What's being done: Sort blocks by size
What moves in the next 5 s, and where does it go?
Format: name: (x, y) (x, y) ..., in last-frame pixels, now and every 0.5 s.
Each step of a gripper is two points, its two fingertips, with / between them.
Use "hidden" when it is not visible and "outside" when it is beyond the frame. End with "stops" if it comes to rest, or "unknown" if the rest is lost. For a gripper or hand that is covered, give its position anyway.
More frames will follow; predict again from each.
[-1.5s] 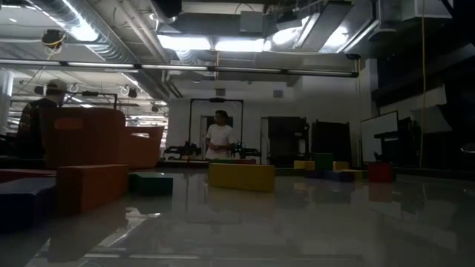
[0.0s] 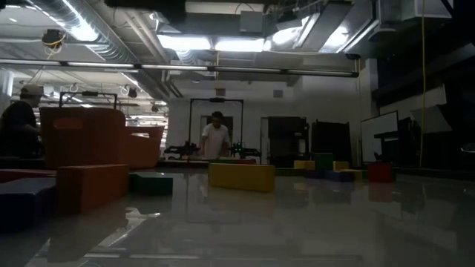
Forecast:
flat green block: (221, 164) (221, 164) (221, 164) (221, 164) (221, 164) (221, 164) (221, 164) (208, 154) (174, 131) (128, 63) (114, 41)
robot's left gripper: outside outside outside outside outside outside outside outside outside (46, 1)/outside (89, 25)/(97, 9)
robot's right gripper: outside (164, 67)/(157, 45) (203, 111)/(189, 98) (213, 135)/(195, 124) (226, 154)/(202, 142) (224, 156)/(201, 143) (230, 158)/(207, 147) (227, 166)/(214, 160) (182, 129)/(172, 122) (126, 50)/(126, 40) (118, 35)/(122, 27)

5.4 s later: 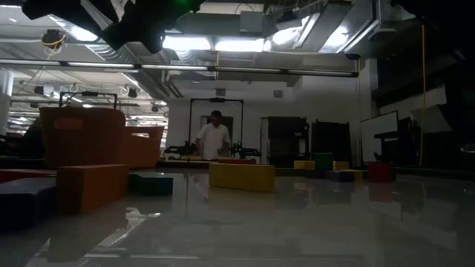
long red block: (237, 164) (237, 164) (237, 164) (237, 164) (237, 164) (237, 164) (217, 162) (165, 105) (168, 123) (169, 167) (169, 167)
robot's left gripper: (105, 34)/(118, 21) (114, 38)/(127, 26) (114, 39)/(122, 32) (2, 7)/outside outside outside outside outside (13, 50)/outside (29, 53)/outside (131, 76)/(115, 82)
robot's right gripper: (115, 28)/(120, 20) (112, 19)/(118, 13) (106, 19)/(115, 10) (160, 62)/(160, 53) (226, 119)/(220, 113) (241, 155)/(238, 150) (214, 161)/(214, 159) (163, 94)/(166, 93) (161, 93)/(165, 93) (150, 75)/(151, 75) (191, 53)/(191, 53)

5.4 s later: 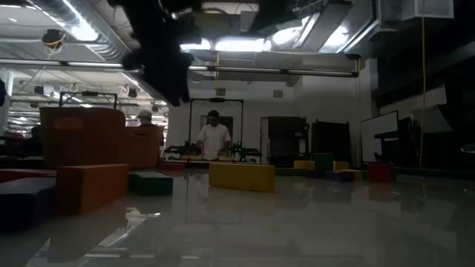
long red block: (169, 167) (169, 167) (169, 167) (169, 167) (169, 167) (163, 154) (153, 134) (143, 113) hidden hidden hidden
robot's left gripper: (188, 102)/(179, 106) (188, 127)/(180, 130) (184, 162)/(173, 167) (184, 161)/(175, 166) (175, 165)/(165, 169) (175, 167)/(171, 169) (182, 135)/(179, 136) (141, 114)/(140, 113) (126, 116)/(129, 116) (131, 117)/(136, 118) (135, 119)/(140, 120)
robot's right gripper: (252, 28)/(252, 27) (306, 40)/(305, 40) (319, 80)/(319, 80) (330, 106)/(329, 106) (323, 107)/(323, 107) (310, 104)/(309, 103) (301, 99)/(300, 99) (288, 110)/(281, 113) (271, 115)/(261, 118) (262, 121)/(251, 123) (256, 134)/(251, 136)

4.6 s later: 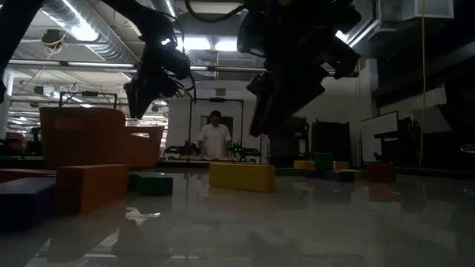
long yellow block: (241, 177) (241, 177) (241, 177) (238, 176) (229, 172) (239, 148) (249, 114) (237, 104) (234, 99) (225, 103) (217, 108)
robot's left gripper: (132, 118)/(138, 119) (135, 119)/(141, 120) (135, 119)/(141, 120) (142, 120)/(147, 120) (165, 121)/(169, 119) (200, 95)/(200, 88) (214, 88)/(212, 82) (235, 89)/(230, 86) (232, 103)/(228, 105) (229, 104)/(228, 105) (207, 113)/(206, 114)
robot's right gripper: (260, 123)/(250, 126) (257, 133)/(253, 135) (254, 153)/(253, 152) (253, 170)/(253, 167) (248, 166)/(248, 164) (256, 140)/(255, 137) (260, 109)/(260, 107) (249, 100)/(248, 99) (243, 95)/(243, 94) (240, 93)/(241, 91) (252, 100)/(250, 95)

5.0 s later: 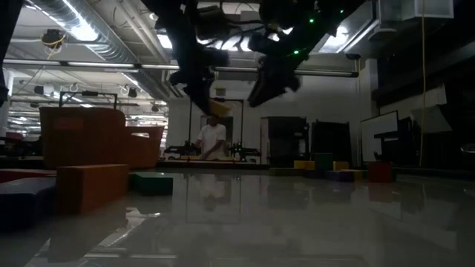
long yellow block: (217, 108) (170, 119) (144, 124) hidden hidden hidden hidden hidden hidden hidden hidden
green cube: (324, 162) (324, 162) (324, 162) (324, 162) (322, 162) (321, 162) (321, 162) (321, 162) (323, 162) (320, 141) (314, 107)
robot's left gripper: (207, 113)/(206, 114) (162, 122)/(162, 123) (133, 123)/(133, 124) (127, 123)/(129, 125) (127, 123)/(129, 125) (127, 123)/(130, 125) (128, 123)/(130, 125) (128, 123)/(130, 125) (138, 125)/(141, 126) (151, 96)/(155, 95) (158, 65)/(162, 57)
robot's right gripper: (252, 100)/(250, 95) (299, 122)/(290, 118) (313, 123)/(303, 123) (325, 138)/(317, 138) (324, 151)/(319, 149) (324, 151)/(318, 149) (324, 151)/(318, 148) (324, 158)/(318, 155) (321, 158)/(317, 156) (314, 147)/(310, 145) (324, 104)/(316, 104)

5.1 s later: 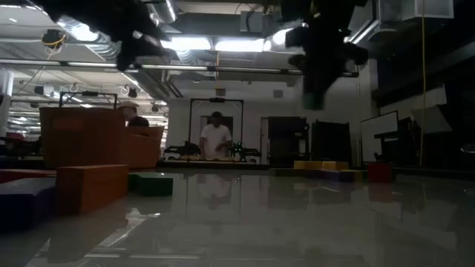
green cube: (313, 100) (249, 72) (225, 72) (217, 71) (209, 73) (202, 80) (199, 88) (170, 82) (28, 61) hidden hidden
robot's left gripper: (171, 53)/(173, 43) (193, 56)/(195, 44) (201, 78)/(205, 67) (201, 81)/(207, 64) (201, 81)/(207, 64) (204, 87)/(211, 71) (208, 95)/(213, 85) (201, 82)/(205, 72) (3, 58)/outside outside outside
robot's right gripper: (311, 95)/(304, 95) (240, 58)/(237, 54) (221, 67)/(220, 61) (218, 63)/(218, 57) (205, 70)/(206, 64) (197, 69)/(199, 64) (196, 78)/(198, 72) (218, 78)/(214, 69) (263, 75)/(249, 70) (258, 67)/(243, 67) (274, 72)/(256, 72)

